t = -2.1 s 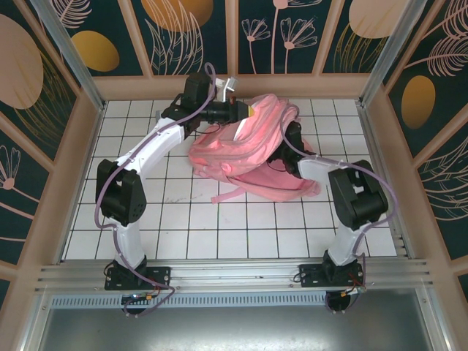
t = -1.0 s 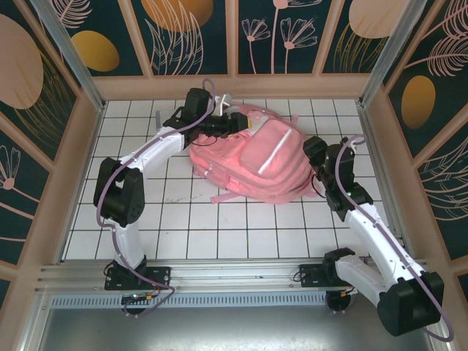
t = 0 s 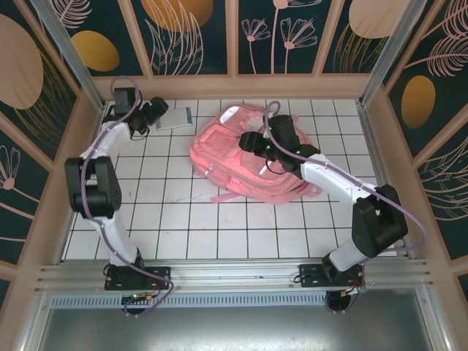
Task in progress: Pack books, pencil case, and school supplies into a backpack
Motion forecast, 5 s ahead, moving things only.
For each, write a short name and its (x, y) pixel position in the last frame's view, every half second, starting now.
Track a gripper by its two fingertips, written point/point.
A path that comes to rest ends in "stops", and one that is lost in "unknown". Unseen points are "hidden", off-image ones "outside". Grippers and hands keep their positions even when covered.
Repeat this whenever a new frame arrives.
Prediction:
light grey notebook: (174, 118) (174, 118) (173, 119) (180, 127) (184, 142) (188, 140) (191, 138) (184, 146) (166, 164) (188, 166) (213, 167)
robot's left gripper: (151, 119)/(165, 104) (156, 99)/(168, 87) (166, 99)/(176, 87) (176, 108)/(192, 100) (172, 145)/(191, 138) (179, 147)/(189, 140) (186, 136)/(187, 136) (169, 136)/(169, 135) (161, 161)/(161, 161) (170, 160)/(171, 160) (196, 163)/(196, 163)
robot's right gripper: (245, 134)/(256, 140) (241, 137)/(252, 142) (240, 140)/(252, 145) (244, 147)/(255, 151) (244, 151)/(255, 155) (240, 153)/(250, 157) (239, 154)/(248, 158) (238, 151)/(248, 155) (214, 144)/(225, 146) (211, 149)/(228, 147) (222, 161)/(235, 158)

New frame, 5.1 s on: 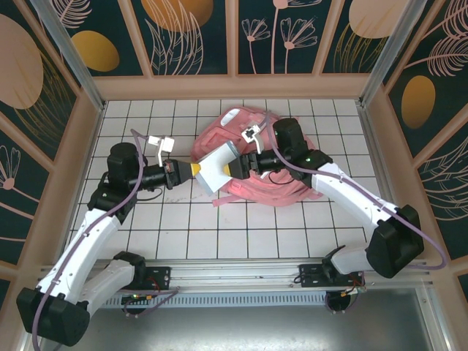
pink backpack: (254, 156) (254, 156) (254, 156) (254, 156) (254, 156) (254, 156) (253, 154) (251, 153) (250, 152) (247, 151) (245, 150)
light grey notebook: (217, 167) (225, 169) (257, 158) (326, 147) (345, 155) (342, 158) (320, 156) (297, 154) (279, 153) (264, 152) (249, 151)
robot's left gripper: (199, 164)/(199, 164) (203, 167)/(203, 167) (189, 153)/(202, 155) (233, 138)/(251, 141) (280, 145)/(293, 149) (287, 156)/(287, 156) (268, 125)/(268, 125) (251, 111)/(251, 111) (249, 109)/(249, 109) (243, 108)/(243, 108) (237, 107)/(237, 107)
robot's right gripper: (223, 162)/(235, 160) (225, 167)/(228, 167) (262, 153)/(264, 154) (333, 146)/(335, 149) (351, 155)/(353, 158) (349, 159)/(352, 162) (348, 159)/(351, 161) (303, 159)/(304, 161) (268, 137)/(269, 139) (244, 122)/(249, 132) (258, 120)/(267, 135)

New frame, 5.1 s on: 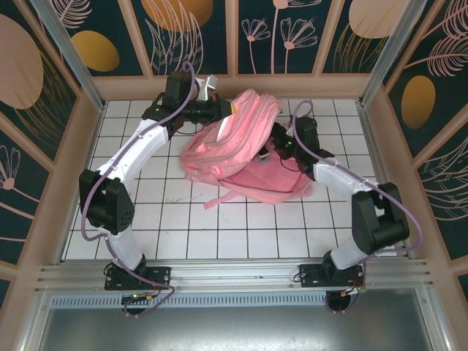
pink backpack: (245, 150) (234, 160) (220, 166) (204, 169) (199, 169) (194, 168) (217, 160) (239, 151) (234, 149) stops
robot's left gripper: (236, 107)/(236, 107) (226, 133)/(226, 133) (224, 167)/(224, 167) (198, 179)/(198, 179) (182, 181)/(193, 179) (168, 175)/(188, 168) (174, 177)/(194, 169) (177, 189)/(197, 180) (204, 205)/(220, 205) (196, 192)/(215, 192) (199, 192)/(220, 195)
robot's right gripper: (264, 123)/(274, 138) (318, 140)/(328, 156) (291, 155)/(301, 168) (271, 142)/(280, 151) (238, 129)/(248, 137) (234, 134)/(235, 134) (298, 155)/(298, 155) (272, 188)/(275, 191) (249, 189)/(249, 189) (251, 183)/(259, 196) (252, 182)/(252, 183)

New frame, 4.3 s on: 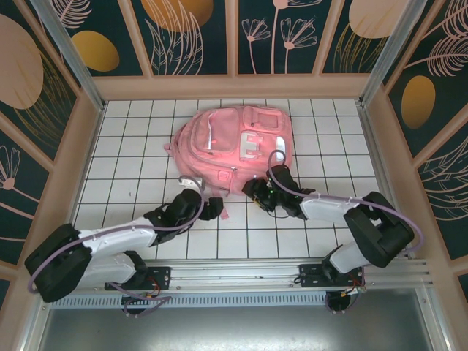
robot's left gripper: (203, 197)/(221, 198) (195, 192)/(215, 193) (207, 190)/(227, 194) (216, 193)/(233, 196) (218, 194)/(234, 197) (224, 187)/(234, 190) (227, 188)/(227, 188) (224, 190)/(224, 190) (224, 190)/(234, 193) (232, 190)/(241, 191) (236, 187)/(241, 185)
robot's right gripper: (246, 184)/(253, 194) (252, 184)/(254, 188) (251, 179)/(251, 179) (251, 177)/(251, 177) (250, 175)/(250, 175) (250, 174)/(250, 174) (252, 174)/(252, 175) (255, 176)/(255, 176) (255, 177)/(255, 177) (258, 174)/(258, 174) (258, 172)/(258, 172)

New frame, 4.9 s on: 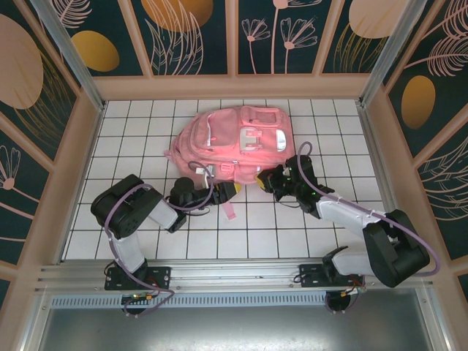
pink backpack: (234, 146) (234, 146) (235, 146) (237, 147) (244, 147) (250, 148) (253, 144) (249, 141) stops
robot's left gripper: (235, 188)/(241, 186) (238, 187)/(240, 185) (238, 188)/(238, 187) (237, 189)/(237, 189) (230, 189)/(230, 189) (221, 187)/(222, 187) (218, 186)/(218, 186) (216, 184)/(216, 184) (215, 187)/(216, 187) (226, 190)/(226, 190) (233, 191)/(234, 191)
robot's right gripper: (258, 172)/(258, 172) (258, 172)/(258, 172) (261, 171)/(261, 171) (263, 174)/(263, 175) (271, 174)/(271, 174) (289, 169)/(289, 169) (301, 157)/(301, 158) (299, 146)/(299, 147) (296, 139)/(302, 149) (251, 164)/(256, 176) (247, 170)/(247, 171)

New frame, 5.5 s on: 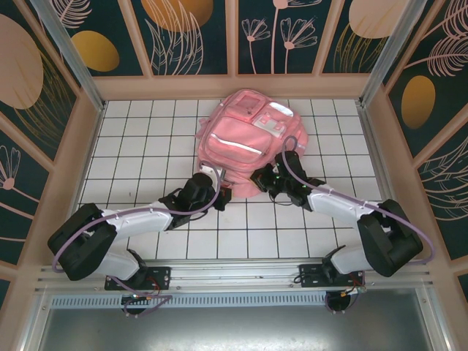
pink backpack: (251, 142) (252, 143) (253, 144) (255, 147) (263, 150) (260, 147) (249, 142) stops
robot's left gripper: (232, 189)/(232, 189) (234, 190)/(234, 190) (230, 191)/(230, 191) (224, 188)/(224, 188) (220, 187)/(220, 187) (230, 189)/(230, 189) (238, 193)/(238, 193) (242, 188)/(242, 188) (244, 188)/(244, 188) (244, 188)/(244, 188) (233, 185)/(233, 185)
robot's right gripper: (253, 172)/(253, 173) (262, 173)/(262, 173) (266, 171)/(266, 171) (275, 172)/(275, 172) (296, 172)/(296, 172) (311, 164)/(320, 175) (301, 141)/(311, 150) (288, 156)/(296, 169) (267, 168)/(271, 181) (265, 172)/(265, 172) (271, 173)/(271, 173)

